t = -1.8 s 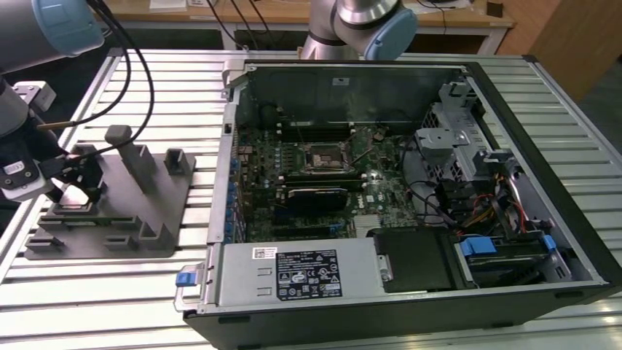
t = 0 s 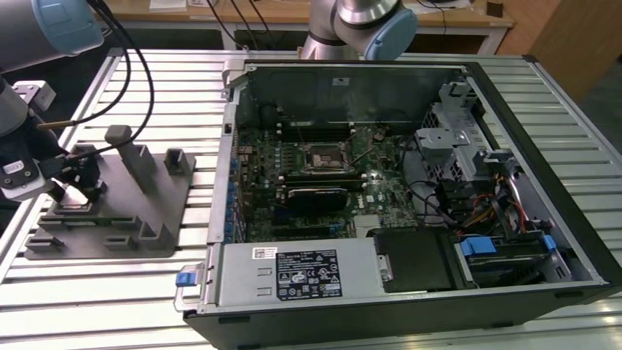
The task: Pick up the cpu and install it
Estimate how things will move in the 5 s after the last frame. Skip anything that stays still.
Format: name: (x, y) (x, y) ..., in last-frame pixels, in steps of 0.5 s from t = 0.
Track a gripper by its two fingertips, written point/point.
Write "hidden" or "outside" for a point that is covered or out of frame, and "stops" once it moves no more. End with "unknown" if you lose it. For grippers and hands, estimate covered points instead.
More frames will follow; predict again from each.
silver CPU chip: (77, 198) (75, 196) (73, 194) (72, 192) (70, 190) (67, 186) (64, 183) (61, 180) (58, 177) (55, 174) (52, 172)
gripper: (93, 196)/(66, 197) (93, 196)/(66, 197) (92, 195)/(65, 196) (90, 192)/(62, 193) (87, 189)/(59, 190) (85, 186)/(57, 187) (82, 183)/(54, 184) (80, 180)/(51, 181) (77, 177)/(48, 178) (75, 175)/(45, 176) (73, 173)/(43, 174)

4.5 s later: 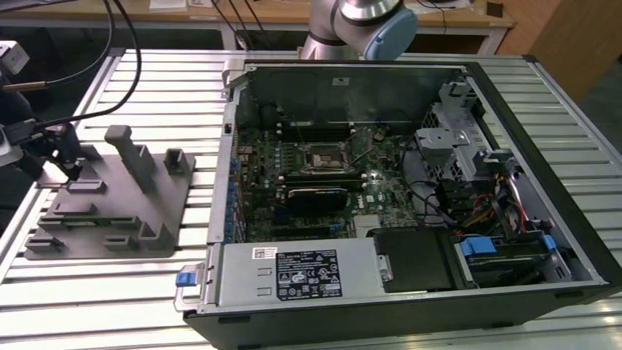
silver CPU chip: (55, 174) (52, 172) (50, 169) (47, 167) (44, 165) (41, 161) (38, 158) (34, 154) (30, 150) (26, 147) (22, 143)
gripper: (75, 175)/(45, 176) (73, 173)/(43, 174) (71, 170)/(41, 171) (69, 168)/(38, 169) (66, 165)/(35, 166) (64, 162)/(32, 163) (60, 157)/(28, 158) (57, 154)/(25, 155) (54, 151)/(22, 152) (51, 147)/(18, 148) (48, 144)/(15, 145)

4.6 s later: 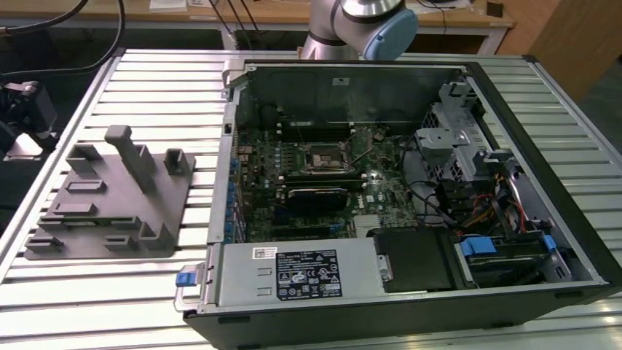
silver CPU chip: (25, 146) (22, 142) (18, 138) (15, 134) (11, 130) (9, 125) (6, 121) (3, 116) (0, 111) hidden hidden
gripper: (51, 147)/(18, 148) (48, 143)/(14, 144) (45, 139)/(11, 140) (41, 136)/(7, 137) (38, 132)/(4, 133) (35, 128)/outside (32, 124)/outside (28, 119)/outside (23, 113)/outside (16, 105)/outside (8, 97)/outside

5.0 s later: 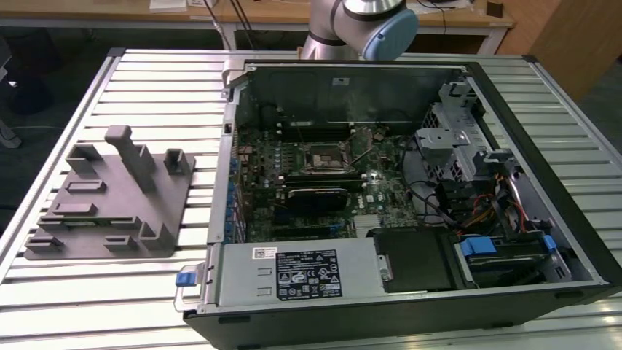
gripper: (8, 97)/outside (1, 88)/outside outside outside outside outside (6, 80)/outside (14, 80)/outside (21, 80)/outside (26, 80)/outside (32, 80)/outside

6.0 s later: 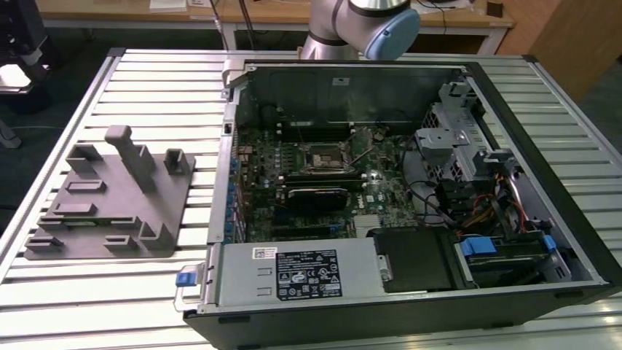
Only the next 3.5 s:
silver CPU chip: (12, 76) (16, 76) (20, 76) (25, 76) (30, 76) (36, 76) (44, 76) (51, 76)
gripper: (41, 80)/(0, 81) (45, 80)/(4, 81) (48, 80)/(8, 81) (53, 80)/(12, 81) (58, 80)/(18, 81) (65, 80)/(24, 81) (72, 80)/(32, 81) (79, 80)/(39, 81)

